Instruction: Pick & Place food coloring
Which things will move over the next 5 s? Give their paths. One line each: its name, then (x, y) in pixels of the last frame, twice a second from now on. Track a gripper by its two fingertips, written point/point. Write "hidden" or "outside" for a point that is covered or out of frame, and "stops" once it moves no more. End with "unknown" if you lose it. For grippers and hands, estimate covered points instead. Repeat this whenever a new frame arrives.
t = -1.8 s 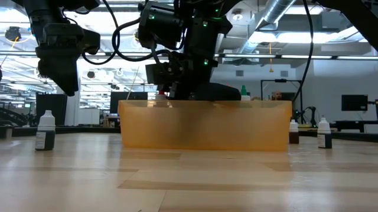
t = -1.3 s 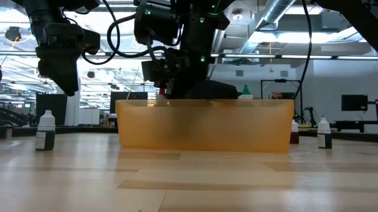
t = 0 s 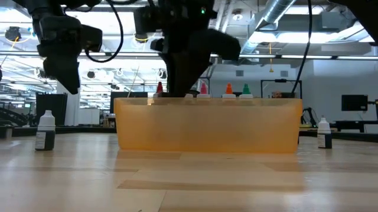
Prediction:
dark food coloring bottle: (171, 97) (164, 72) (152, 47) hidden hidden hidden hidden hidden hidden hidden hidden
robot's left gripper: (77, 94)/(78, 89) (77, 90)/(77, 82) (85, 54)/(79, 34) (101, 15)/outside (100, 14)/outside (109, 17)/outside (113, 20)/outside (118, 18)/outside (117, 16)/outside (118, 12)/(118, 0) (121, 14)/(120, 3)
robot's right gripper: (178, 100)/(174, 98) (172, 75)/(169, 73) (159, 50)/(158, 46) (156, 30)/(154, 26) (131, 11)/(131, 6) (126, 9)/(126, 4) stops

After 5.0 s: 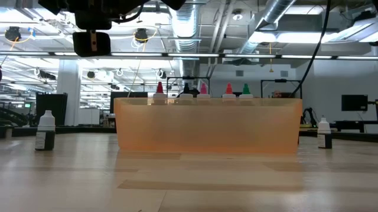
dark food coloring bottle: hidden hidden (127, 21) (138, 13) (142, 24) (142, 22) (141, 21) (141, 21) hidden hidden hidden
robot's left gripper: (121, 14)/(120, 3) (123, 18)/(123, 7) (128, 31)/(128, 21) (142, 21)/(141, 11) (144, 32)/(143, 23) (144, 29)/(142, 19) (143, 28)/(142, 19) (144, 29)/(143, 21) (155, 13)/(153, 4) (170, 1)/outside outside
robot's right gripper: (124, 10)/(124, 6) (130, 18)/(129, 9) (164, 31)/(164, 21) (192, 49)/(191, 48) (190, 52)/(190, 53) (188, 8)/(190, 11) (175, 12)/(178, 16) (196, 10)/(200, 14) outside outside outside/(190, 5)

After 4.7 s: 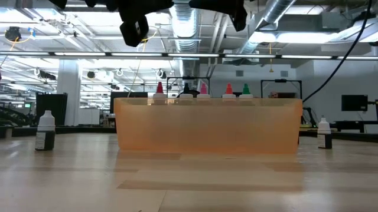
robot's left gripper: (174, 1)/outside outside outside outside outside outside outside outside outside outside outside
robot's right gripper: outside/(189, 3) outside/(188, 9) outside/(186, 4) outside/(185, 0) outside/(186, 2) outside/(187, 0) outside/(185, 11) outside/(185, 4) outside outside/(182, 6) outside/(182, 10)

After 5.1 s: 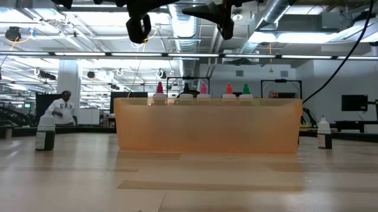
dark food coloring bottle: hidden hidden hidden hidden hidden (187, 133) (192, 142) (195, 143) stops
robot's left gripper: outside outside (182, 1)/outside (182, 0)/outside (182, 4)/outside (182, 4)/outside (180, 8)/outside (155, 40)/(153, 14) (117, 75)/(114, 55) (74, 95)/(69, 82) (50, 102)/(42, 95)
robot's right gripper: outside/(182, 10) outside/(181, 5) outside outside outside/(181, 0) (183, 8)/(183, 8) (183, 6)/(183, 6) (186, 2)/(186, 2) (198, 3)/(198, 3) (221, 18)/(221, 18) (241, 40)/(241, 40)

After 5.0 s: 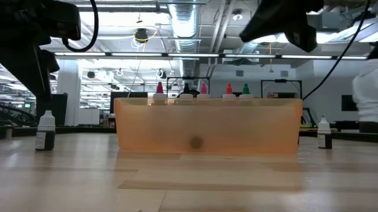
robot's left gripper: (50, 102)/(42, 95) (69, 82)/(64, 75) (79, 68)/(78, 60) (72, 86)/(69, 75) (70, 94)/(67, 84) (70, 95)/(67, 85) (68, 96)/(65, 85) (68, 96)/(65, 85) (64, 97)/(60, 85) stops
robot's right gripper: (241, 40)/(241, 40) (260, 46)/(260, 46) (303, 58)/(303, 58) (309, 67)/(309, 67) (296, 80)/(300, 81) (297, 105)/(303, 104) (291, 120)/(298, 117) (291, 122)/(299, 118) (284, 124)/(294, 122) (285, 129)/(295, 127) (282, 129)/(292, 127)

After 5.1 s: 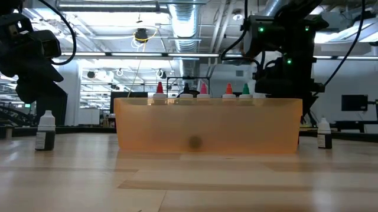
red-brown food coloring bottle: (294, 132) (294, 132) (294, 132) (294, 132) (294, 132) (295, 132) (298, 125) (301, 113) (298, 71) (284, 69) (266, 92)
robot's right gripper: (282, 129)/(293, 127) (285, 130)/(295, 127) (287, 131)/(295, 129) (290, 139)/(299, 137) (286, 138)/(294, 136) (288, 137)/(292, 136) (292, 137)/(295, 136) (294, 120)/(296, 119) (290, 74)/(293, 74) (266, 44)/(271, 48) (240, 68)/(244, 72)

